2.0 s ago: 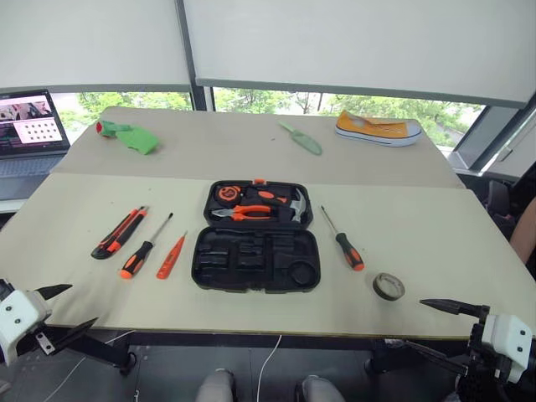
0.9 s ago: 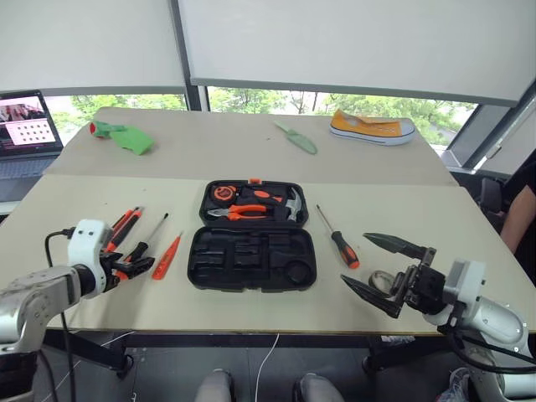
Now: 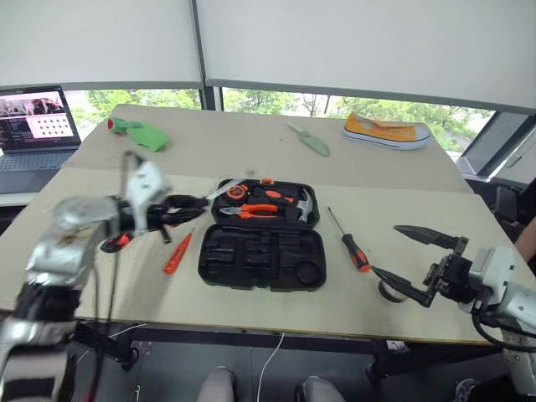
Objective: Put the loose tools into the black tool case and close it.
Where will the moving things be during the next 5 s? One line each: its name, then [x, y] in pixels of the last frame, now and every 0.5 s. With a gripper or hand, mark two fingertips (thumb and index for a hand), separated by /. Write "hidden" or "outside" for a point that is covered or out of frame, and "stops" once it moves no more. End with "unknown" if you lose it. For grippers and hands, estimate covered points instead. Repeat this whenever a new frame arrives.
black and orange screwdriver: [194, 205] [247, 234] [248, 234] [249, 234] [248, 234] [246, 235] [246, 235] [246, 235] [239, 236] stops
black and orange screwdriver: [351, 245] [347, 242] [347, 242] [347, 241] [347, 242] [345, 242] [346, 242] [345, 240] [293, 230] [260, 234] [264, 239]
orange voltage tester pen: [178, 252] [172, 255] [174, 253] [175, 252] [175, 253] [173, 255] [173, 255] [172, 255] [166, 256] stops
orange and black utility knife: [128, 229] [120, 231] [122, 230] [124, 229] [122, 230] [120, 232] [120, 231] [120, 231] [111, 234] stops
roll of black tape: [394, 289] [389, 286] [390, 285] [390, 284] [390, 284] [389, 283] [390, 284] [389, 284] [382, 280] stops
black tool case: [263, 236] [258, 235] [259, 235] [260, 235] [260, 235] [258, 235] [258, 235] [258, 235] [251, 235] stops
left gripper: [208, 200]/[206, 209] [237, 232]/[236, 237] [242, 230]/[239, 238] [248, 227]/[242, 239] [244, 220]/[242, 235] [229, 211]/[234, 234] [202, 232]/[210, 263] [183, 245]/[193, 283] [170, 233]/[188, 264] [164, 230]/[186, 256] [164, 232]/[187, 258]
right gripper: [393, 227]/[370, 267] [393, 222]/[369, 261] [389, 225]/[366, 263] [384, 227]/[362, 265] [392, 238]/[368, 271] [407, 253]/[379, 280] [376, 248]/[357, 265] [349, 244]/[338, 250] [298, 230]/[293, 237] [262, 231]/[262, 238] [265, 236]/[265, 243]

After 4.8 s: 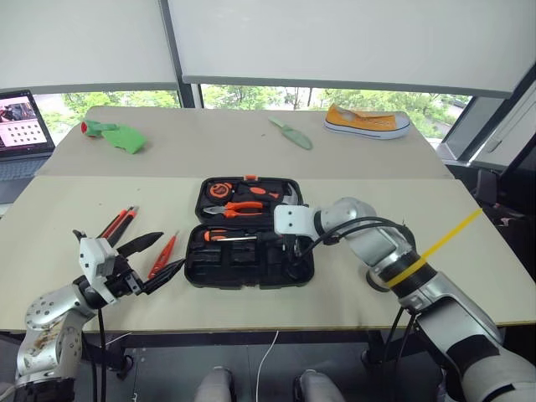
black and orange screwdriver: [263, 238] [266, 241] [266, 243] [264, 245] [264, 246] [266, 246] stops
orange voltage tester pen: [163, 256] [164, 256] [162, 257] [160, 258] [159, 258] [161, 257] [161, 258] [159, 245] [182, 244] [214, 250] [224, 250]
left gripper: [164, 233]/[187, 259] [165, 232]/[187, 257] [164, 233]/[187, 259] [163, 236]/[186, 262] [110, 261]/[139, 276] [82, 273]/[115, 278] [130, 260]/[157, 262] [153, 245]/[165, 248] [176, 243]/[181, 249] [204, 246]/[205, 255] [213, 247]/[215, 257]
right gripper: [262, 234]/[262, 242] [267, 237]/[267, 245] [265, 238]/[264, 245] [259, 239]/[258, 245] [280, 231]/[275, 251] [314, 219]/[303, 257] [318, 211]/[307, 254] [320, 212]/[310, 256] [330, 219]/[320, 262] [341, 227]/[331, 269] [344, 228]/[334, 271]

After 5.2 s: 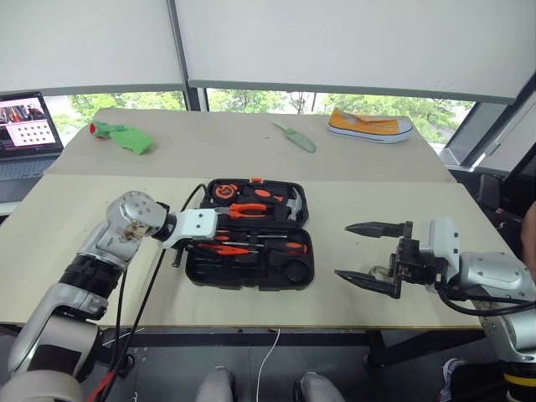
orange and black utility knife: hidden hidden [111, 234] [114, 233] [115, 233] [105, 237] [119, 231] [112, 234] [123, 237] [203, 248] [236, 263]
left gripper: [215, 246]/[218, 256] [223, 240]/[221, 247] [235, 235]/[232, 241] [234, 245]/[232, 250] [232, 250]/[230, 255] [189, 240]/[190, 247] [25, 303]/[64, 304] [75, 261]/[106, 260] [121, 237]/[141, 239] [195, 238]/[199, 258] [225, 258]/[228, 274]
right gripper: [344, 228]/[334, 271] [343, 228]/[333, 271] [343, 228]/[333, 271] [343, 228]/[332, 270] [343, 229]/[331, 270] [343, 234]/[330, 273] [339, 240]/[322, 279] [328, 229]/[313, 271] [324, 227]/[310, 270] [340, 242]/[332, 287] [347, 246]/[339, 291]

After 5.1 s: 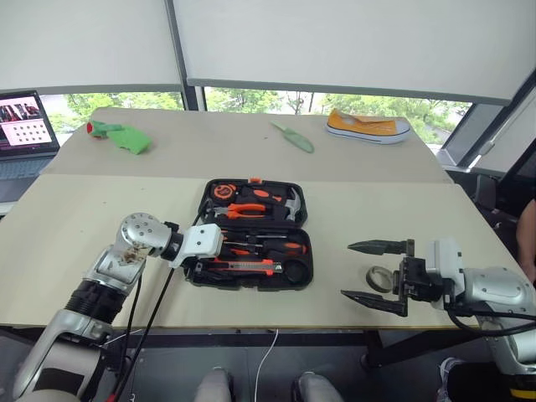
orange and black utility knife: [240, 266] [239, 270] [239, 272] [238, 273] [237, 274] [236, 275] [234, 275] [232, 277] [236, 275] stops
roll of black tape: [381, 280] [382, 280] [382, 280] [381, 279] [379, 278] [376, 277] [363, 272] [341, 262] [299, 263] [298, 272] [297, 274]
left gripper: [229, 263]/[232, 277] [234, 263]/[235, 274] [240, 262]/[240, 269] [237, 263]/[236, 276] [222, 264]/[224, 289] [208, 265]/[212, 301] [210, 264]/[214, 304] [213, 262]/[219, 303] [216, 262]/[222, 303] [204, 257]/[211, 292] [175, 230]/[181, 239]
right gripper: [348, 246]/[340, 291] [349, 249]/[341, 293] [351, 251]/[342, 293] [368, 261]/[356, 300] [396, 277]/[381, 311] [425, 293]/[405, 323] [394, 278]/[378, 301] [348, 264]/[340, 276] [297, 265]/[293, 272] [301, 265]/[296, 276] [312, 240]/[307, 255]

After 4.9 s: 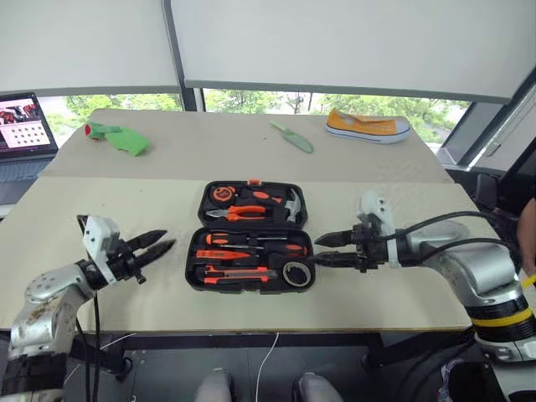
black and orange screwdriver: [240, 240] [243, 240] [262, 250] [265, 252] [263, 251] [262, 251] hidden hidden hidden hidden hidden
black and orange screwdriver: [271, 249] [275, 249] [294, 261] [297, 264] [295, 263] [294, 263] hidden hidden hidden hidden hidden
orange voltage tester pen: [224, 255] [228, 255] [246, 267] [249, 269] [247, 269] [246, 269] hidden hidden hidden hidden hidden
orange and black utility knife: [239, 275] [243, 275] [261, 289] [264, 292] [262, 291] [261, 291] hidden hidden hidden hidden hidden
roll of black tape: [296, 274] [301, 274] [322, 291] [326, 294] [324, 293] [323, 292] hidden hidden hidden hidden hidden
black tool case: [250, 239] [255, 239] [274, 251] [278, 253] [276, 253] [275, 255] [275, 267] [275, 280] [278, 289] [274, 279] [268, 261]
left gripper: [167, 231]/[176, 240] [204, 226]/[204, 232] [226, 235]/[225, 240] [232, 232]/[230, 238] [234, 224]/[233, 229] [233, 221]/[233, 227] [213, 230]/[219, 242] [194, 240]/[204, 257] [185, 235]/[194, 248] [206, 236]/[209, 244] [211, 237]/[210, 242]
right gripper: [314, 242]/[307, 260] [305, 230]/[303, 238] [321, 241]/[320, 247] [324, 239]/[323, 245] [321, 230]/[320, 236] [323, 226]/[322, 234] [336, 239]/[331, 253] [349, 253]/[341, 271] [373, 285]/[366, 298] [334, 299]/[332, 306] [310, 280]/[310, 284]

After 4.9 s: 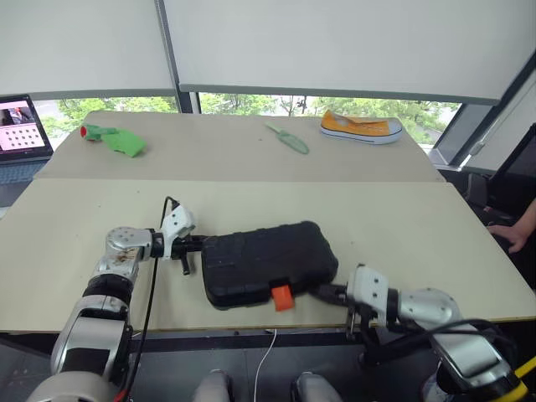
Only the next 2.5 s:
black tool case: [268, 265] [267, 246] [266, 248] [265, 249] [260, 249] [256, 250]
left gripper: [214, 239]/[214, 245] [197, 228]/[197, 231] [262, 242]/[262, 246] [278, 244]/[277, 247] [275, 242]/[274, 245] [273, 245]/[273, 248]
right gripper: [308, 287]/[308, 292] [317, 249]/[317, 253] [309, 264]/[309, 268] [296, 272]/[296, 275] [289, 270]/[289, 274] [288, 269]/[288, 272]
person's hand: [510, 250]/[487, 228] [528, 268]/[502, 241] [523, 258]/[496, 238] [518, 250]/[492, 234] [505, 242]/[485, 228] [496, 237]/[481, 226]

